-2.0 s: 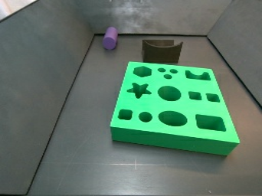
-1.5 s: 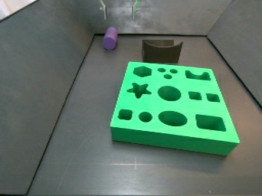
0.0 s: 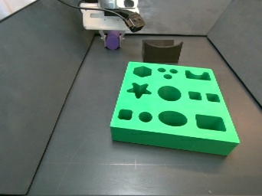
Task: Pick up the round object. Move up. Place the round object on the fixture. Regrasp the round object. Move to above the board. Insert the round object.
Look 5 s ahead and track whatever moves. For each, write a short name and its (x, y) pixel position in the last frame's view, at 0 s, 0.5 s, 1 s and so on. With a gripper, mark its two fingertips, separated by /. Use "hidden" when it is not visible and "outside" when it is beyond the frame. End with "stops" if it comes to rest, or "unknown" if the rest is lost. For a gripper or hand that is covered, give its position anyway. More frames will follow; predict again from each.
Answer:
purple cylinder: (113, 38) (112, 38) (111, 33) (110, 27) (110, 17) (108, 5) (112, 0) (119, 0) (128, 3) (138, 4) (152, 0)
gripper: (120, 47)/(108, 46) (118, 47)/(108, 47) (116, 45)/(107, 45) (116, 36)/(106, 36) (116, 26)/(106, 26) (115, 11)/(104, 11) outside (125, 6)/(113, 6) (136, 12)/(123, 11) (146, 12)/(133, 12) (160, 6)/(147, 7)

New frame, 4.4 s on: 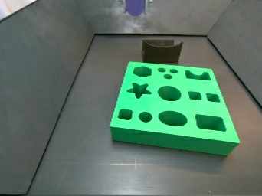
purple cylinder: (136, 5) (149, 1) (159, 1) (163, 4) (162, 23) (162, 35) (163, 38) stops
gripper: (143, 13)/(130, 13) (157, 7)/(144, 7) (170, 5)/(158, 6) (174, 6)/(161, 6) (170, 28)/(159, 28) (169, 45)/(159, 45) (170, 46)/(159, 45) (179, 38)/(154, 37) (183, 16)/(156, 14) (188, 3)/outside (187, 2)/outside

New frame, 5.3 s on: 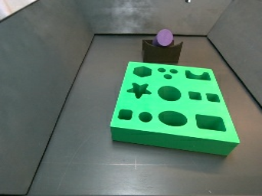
purple cylinder: (163, 38) (163, 38) (163, 38) (163, 38) (163, 38) (163, 38) (163, 38) (163, 38) (163, 37) (165, 30) (170, 14)
gripper: (187, 3)/outside (185, 1)/outside outside outside outside (176, 14)/(150, 14) (174, 31)/(149, 32) (173, 40)/(149, 41) (168, 40)/(154, 41) (171, 32)/(160, 32) (178, 13)/(165, 12)

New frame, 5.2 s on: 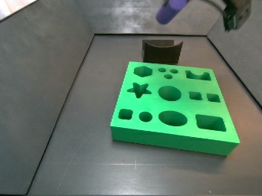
purple cylinder: (172, 8) (156, 4) (139, 0) (134, 0) (133, 0) (149, 6) (162, 17) (168, 32) (173, 46) (175, 63) (173, 78)
gripper: (180, 6)/(167, 5) outside outside outside outside outside outside (182, 17)/(159, 17) (184, 36)/(164, 36) (187, 53)/(168, 53) (182, 72)/(164, 72)

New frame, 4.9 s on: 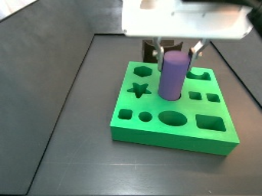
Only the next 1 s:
purple cylinder: (173, 76) (171, 87) (172, 90)
gripper: (184, 69)/(165, 69) (180, 81)/(163, 81) (181, 85)/(164, 84)

